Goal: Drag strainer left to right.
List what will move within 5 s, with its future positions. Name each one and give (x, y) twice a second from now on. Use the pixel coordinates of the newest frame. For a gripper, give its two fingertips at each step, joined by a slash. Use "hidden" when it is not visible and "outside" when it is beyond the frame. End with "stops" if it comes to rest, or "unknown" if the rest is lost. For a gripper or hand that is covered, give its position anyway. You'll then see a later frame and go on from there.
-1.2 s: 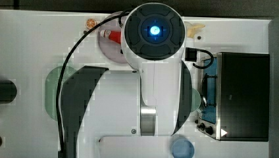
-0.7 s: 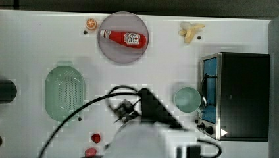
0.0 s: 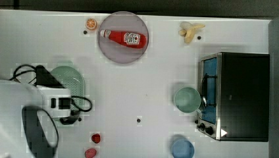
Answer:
green oval strainer: (65, 93) (65, 93) (65, 93) (66, 94) (70, 95) (83, 95) (102, 96) (122, 94) (140, 94) (149, 95) (151, 96)
gripper: (72, 112)/(54, 93) (64, 120)/(58, 100) (61, 109)/(60, 90) (78, 110)/(78, 93) (84, 107)/(84, 89) (98, 105)/(98, 88) (114, 105)/(116, 88) (134, 103)/(137, 86) (152, 103)/(154, 86) (162, 105)/(164, 88) (160, 108)/(156, 91)

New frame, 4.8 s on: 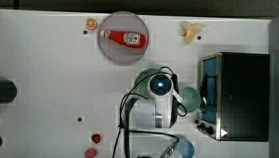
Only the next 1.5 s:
gripper: (162, 104)/(161, 87) (159, 106)/(151, 87) (165, 106)/(148, 80) (166, 134)/(148, 108)

